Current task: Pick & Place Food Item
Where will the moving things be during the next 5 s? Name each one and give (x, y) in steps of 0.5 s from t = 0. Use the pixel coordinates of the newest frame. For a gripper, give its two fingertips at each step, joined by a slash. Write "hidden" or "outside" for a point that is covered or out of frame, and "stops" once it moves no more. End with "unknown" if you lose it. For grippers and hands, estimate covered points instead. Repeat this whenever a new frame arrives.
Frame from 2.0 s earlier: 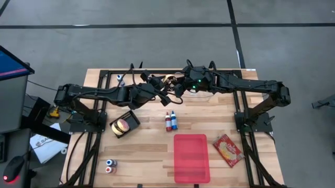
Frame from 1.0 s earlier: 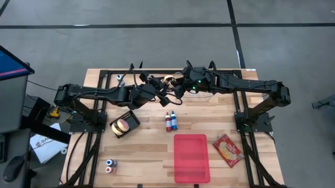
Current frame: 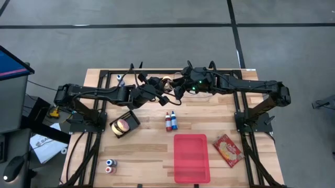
chocolate-drizzled donut: (166, 83) hidden hidden hidden (128, 121) (128, 120) (130, 120) stops
robot's left gripper: (164, 78)/(166, 81) (151, 78)/(154, 81) (132, 99)/(134, 101) (121, 114)/(124, 116) (122, 117)/(125, 118) (124, 114)/(127, 115) (127, 115)/(130, 116) (128, 115)/(131, 116) (128, 115)/(132, 117) (128, 113)/(133, 116) (146, 108)/(150, 110)
robot's right gripper: (170, 83)/(172, 81) (172, 89)/(174, 86) (181, 100)/(184, 97) (187, 108)/(190, 105) (190, 113)/(193, 110) (191, 116)/(193, 113) (193, 116)/(196, 113) (196, 112)/(199, 109) (196, 112)/(199, 109) (196, 111)/(199, 109) (198, 108)/(201, 106)

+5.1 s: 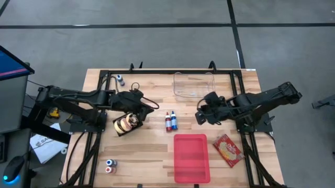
robot's left gripper: (151, 107)/(154, 111) (141, 127)/(141, 132) (116, 154)/(114, 160) (107, 160)/(106, 167) (107, 158)/(106, 165) (108, 159)/(107, 166) (109, 159)/(109, 165) (109, 159)/(109, 164) (108, 162)/(108, 163) (110, 161)/(110, 162) (114, 158)/(114, 159)
robot's right gripper: (197, 109)/(200, 107) (192, 108)/(195, 106) (186, 108)/(189, 107) (187, 112)/(189, 111) (188, 116)/(190, 114) stops

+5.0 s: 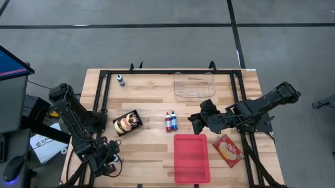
blue squeeze bottle: (115, 158) (130, 148) (154, 119) (164, 102) (174, 85) (181, 80) (179, 80) (179, 78) (179, 77) (180, 75) (185, 87)
robot's left gripper: (114, 158)/(114, 159) (124, 151)/(125, 152) (150, 118)/(150, 119) (165, 82)/(165, 82) (178, 74)/(178, 75) (177, 78)/(177, 79) (177, 78)/(177, 79) (177, 76)/(177, 77) (176, 74)/(176, 76) (177, 73)/(177, 74) (178, 72)/(178, 74)
robot's right gripper: (189, 118)/(191, 116) (189, 118)/(191, 116) (189, 113)/(191, 111) (201, 99)/(203, 97) (210, 90)/(213, 89) (210, 90)/(213, 89) (208, 93)/(211, 92) stops

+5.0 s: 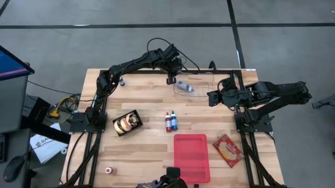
robot's left gripper: (178, 72)/(178, 74) (169, 65)/(170, 67) (130, 70)/(133, 71) (115, 75)/(122, 75) (119, 76)/(125, 76) (118, 75)/(124, 76) stops

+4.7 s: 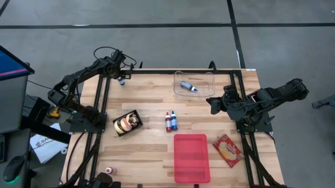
blue squeeze bottle: (120, 80) (121, 80) (121, 80) (125, 81) (150, 86) (173, 84) (179, 81) (181, 86) (185, 91) (189, 95) (190, 96)
robot's left gripper: (117, 76)/(123, 76) (117, 77)/(123, 78) (117, 76)/(122, 77) (119, 77)/(123, 77) (147, 85)/(150, 86) (174, 77)/(176, 80) (179, 79)/(181, 81) (178, 74)/(181, 78) (160, 66)/(164, 71) (138, 82)/(142, 86) (136, 96)/(139, 99)
robot's right gripper: (207, 99)/(209, 99) (207, 99)/(209, 99) (207, 99)/(209, 98) (207, 99)/(209, 98) (207, 99)/(210, 98) (207, 97)/(210, 96) (207, 97)/(210, 96) (207, 98)/(210, 97) (191, 113)/(194, 111) (177, 117)/(180, 116) (173, 115)/(179, 114)

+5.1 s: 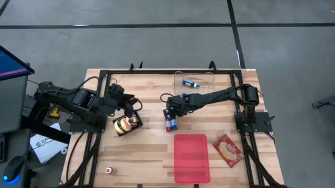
blue squeeze bottle: (174, 121) (175, 121) (177, 122) (180, 122) hidden (206, 84) (203, 87) (203, 88) (206, 90) stops
robot's left gripper: (135, 96)/(139, 99) (132, 93)/(136, 96) (132, 92)/(135, 95) (132, 92)/(135, 95) (132, 90)/(135, 93) (135, 92)/(138, 95) (138, 94)/(142, 97) (139, 97)/(142, 101) (132, 140)/(133, 146) (104, 170)/(101, 177) (108, 167)/(106, 176)
robot's right gripper: (170, 115)/(176, 114) (172, 116)/(178, 115) (175, 117)/(179, 116) (178, 115)/(181, 114) (196, 85)/(200, 84) (208, 75)/(211, 75) (203, 78)/(206, 78) (199, 79)/(205, 78) (200, 77)/(205, 76) (206, 81)/(209, 80) (206, 83)/(210, 82)

